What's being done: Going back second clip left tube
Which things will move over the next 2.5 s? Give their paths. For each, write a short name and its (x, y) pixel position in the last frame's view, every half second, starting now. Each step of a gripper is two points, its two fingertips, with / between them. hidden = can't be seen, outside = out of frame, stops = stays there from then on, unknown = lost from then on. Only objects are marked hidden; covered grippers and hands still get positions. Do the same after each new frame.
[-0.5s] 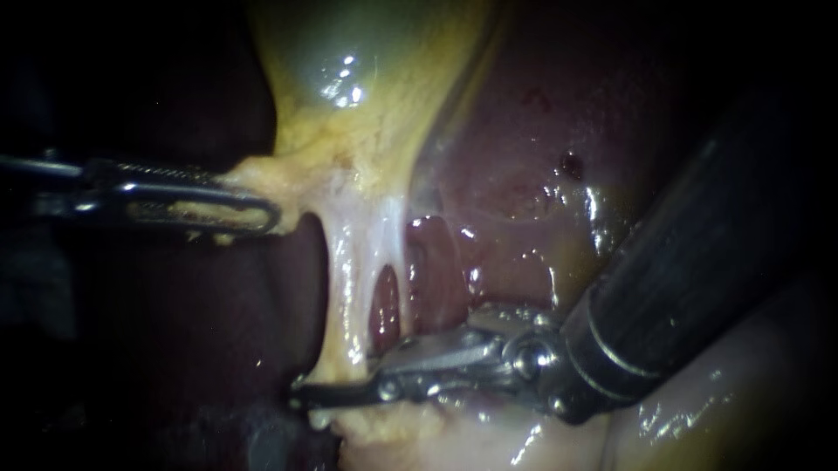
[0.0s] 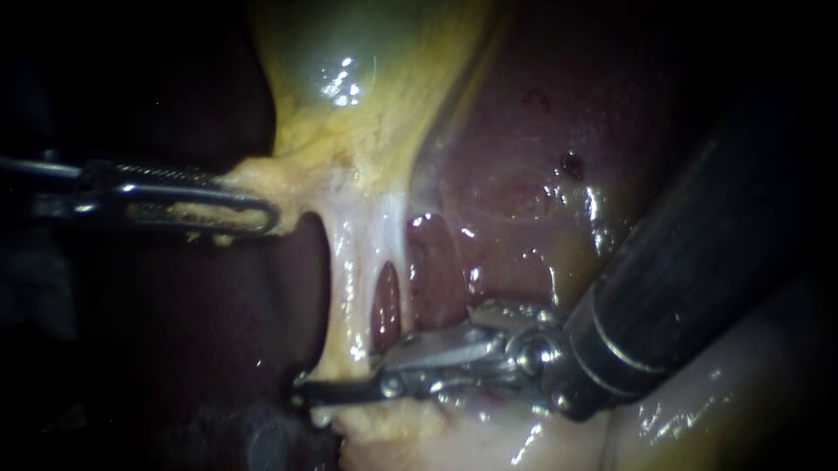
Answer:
white surgical clip: (334, 387) (344, 372) (355, 356) (357, 356) stops
left gripper: (280, 221)/(272, 209) (277, 222)/(269, 210) (274, 222)/(266, 211) (295, 225)/(287, 214) (316, 229)/(309, 217) (338, 232)/(330, 220)
right gripper: (295, 395)/(300, 379) (313, 384)/(328, 339) (331, 373)/(356, 298) (386, 355)/(402, 275) (441, 336)/(447, 252) (496, 318)/(492, 229)

